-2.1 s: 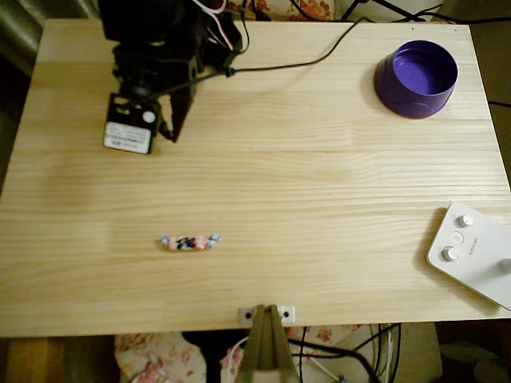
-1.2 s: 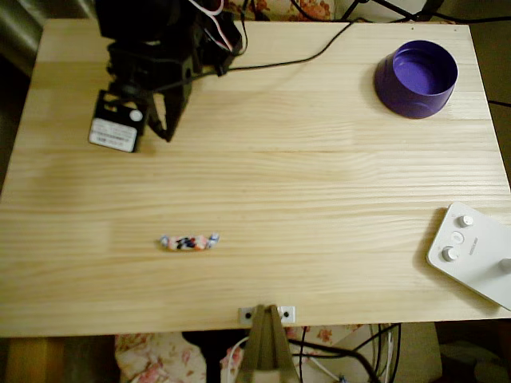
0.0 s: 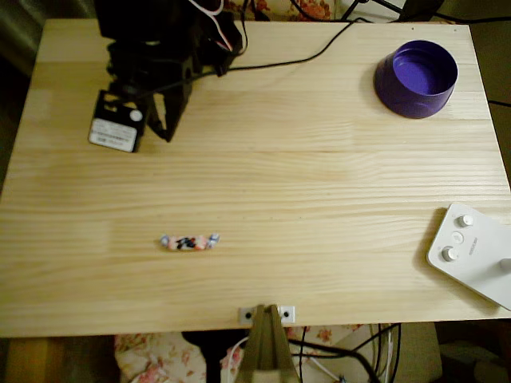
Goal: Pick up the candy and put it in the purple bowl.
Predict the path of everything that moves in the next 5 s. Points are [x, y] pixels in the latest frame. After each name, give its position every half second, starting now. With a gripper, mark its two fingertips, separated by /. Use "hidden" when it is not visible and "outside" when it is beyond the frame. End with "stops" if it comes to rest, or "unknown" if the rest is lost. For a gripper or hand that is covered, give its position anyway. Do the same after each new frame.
gripper: [168, 141]/[168, 141] [168, 141]/[168, 141] [168, 140]/[168, 140] [168, 141]/[168, 141] [171, 139]/[171, 139] [152, 153]/[152, 153] [149, 186]/[149, 186] [147, 214]/[147, 214] [151, 235]/[151, 235] [176, 224]/[176, 224] [190, 226]/[189, 228]

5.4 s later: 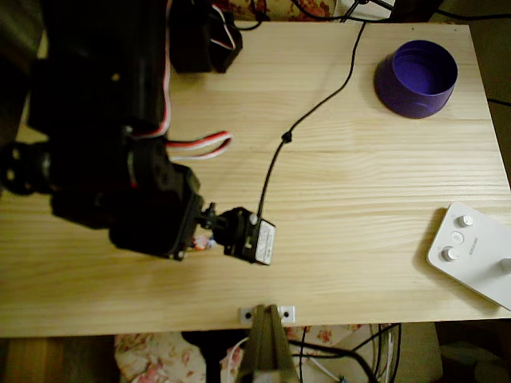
wrapped candy: [189, 243] [189, 243] [189, 243] [189, 243] [189, 243] [189, 243] hidden [187, 215] hidden [192, 160] [220, 138]
gripper: [192, 226]/[188, 235] [193, 224]/[182, 249] [190, 228]/[179, 253] [190, 232]/[179, 257] [192, 231]/[183, 254] [192, 234]/[185, 251] [192, 239]/[187, 248] [192, 216]/[187, 225] [189, 197]/[183, 206] [199, 172]/[191, 181] [227, 132]/[218, 141]

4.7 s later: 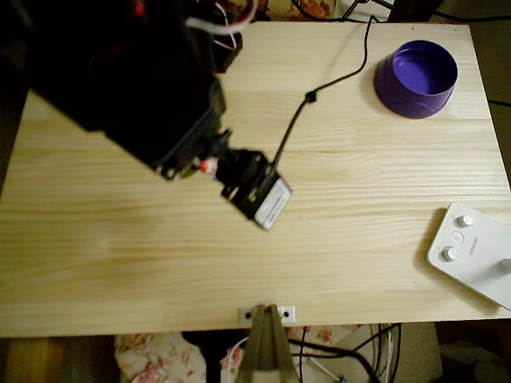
wrapped candy: [192, 160] [244, 116] [299, 69] [346, 32] [383, 20] [405, 34] [414, 53] [422, 72] [424, 83] stops
gripper: [205, 156]/[197, 165] [248, 113]/[240, 122] [306, 66]/[302, 75] [348, 33]/[347, 43] [380, 19]/[381, 28] [425, 21]/[426, 30] [450, 26]/[453, 34] [456, 43]/[458, 51] [451, 46]/[454, 62] [434, 41]/[438, 56] [367, 67]/[367, 68]

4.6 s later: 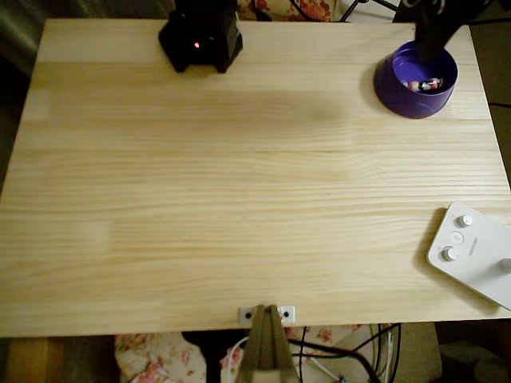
gripper: [425, 43]/[427, 52] [351, 75]/[351, 77] [261, 121]/[261, 121] [192, 144]/[192, 144] [166, 161]/[165, 161] [165, 147]/[165, 147] [174, 141]/[174, 141] [187, 137]/[187, 137] stops

